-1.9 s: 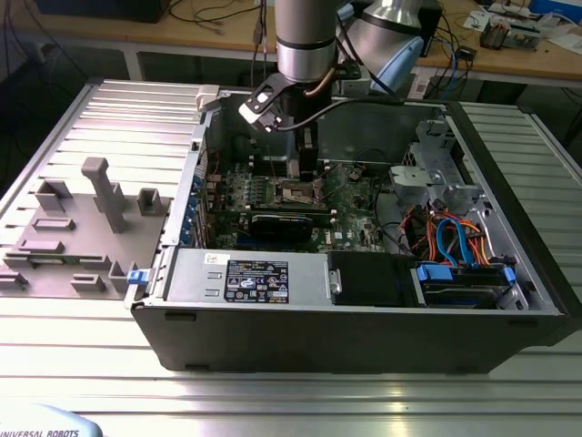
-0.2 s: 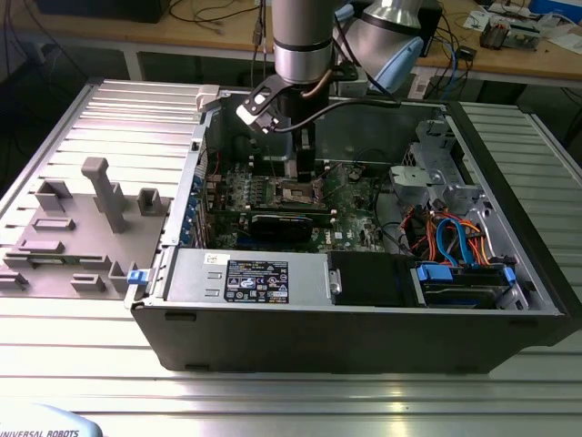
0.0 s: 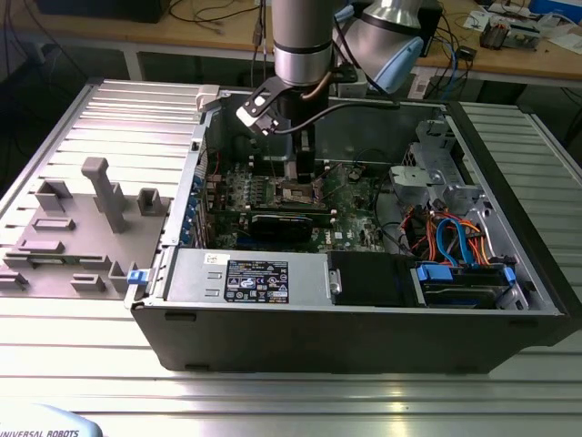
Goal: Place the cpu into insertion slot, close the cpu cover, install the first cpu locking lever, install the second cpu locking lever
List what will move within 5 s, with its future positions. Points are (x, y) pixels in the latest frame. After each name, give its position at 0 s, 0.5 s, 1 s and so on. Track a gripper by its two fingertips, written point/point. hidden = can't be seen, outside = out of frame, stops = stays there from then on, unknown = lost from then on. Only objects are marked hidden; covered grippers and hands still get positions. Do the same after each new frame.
square silver CPU: (299, 172) (299, 177) (298, 182) (297, 185) (297, 187) stops
gripper: (303, 181)/(302, 164) (303, 186)/(301, 169) (302, 190)/(300, 173) (301, 194)/(300, 178) (301, 198)/(299, 181) stops

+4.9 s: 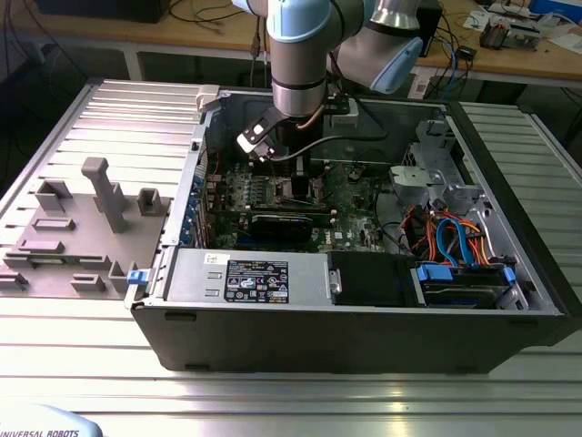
gripper: (299, 201)/(299, 185) (300, 203)/(299, 182) (300, 203)/(299, 181) (300, 195)/(299, 174) (298, 191)/(298, 175) (299, 187)/(298, 181) (298, 184)/(298, 184) stops

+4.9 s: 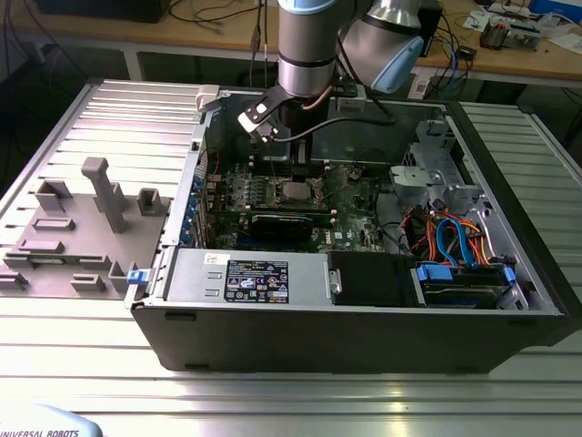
gripper: (298, 181)/(298, 181) (299, 172)/(299, 172) (300, 165)/(300, 165) (300, 164)/(300, 164) stops

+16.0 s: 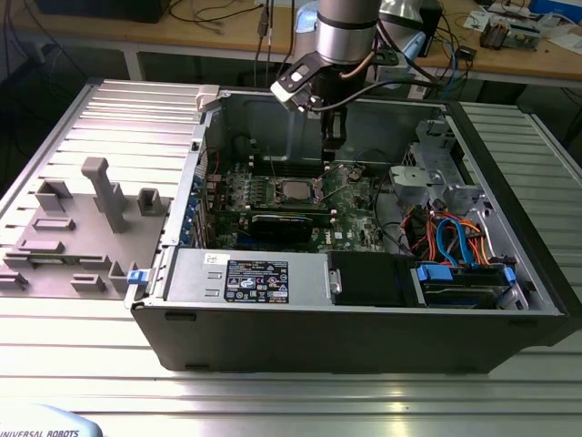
gripper: (326, 159)/(326, 159) (332, 159)/(332, 159) (339, 160)/(339, 160) (344, 161)/(343, 161) (349, 162)/(348, 162) (356, 164)/(356, 164) (360, 168)/(360, 168) stops

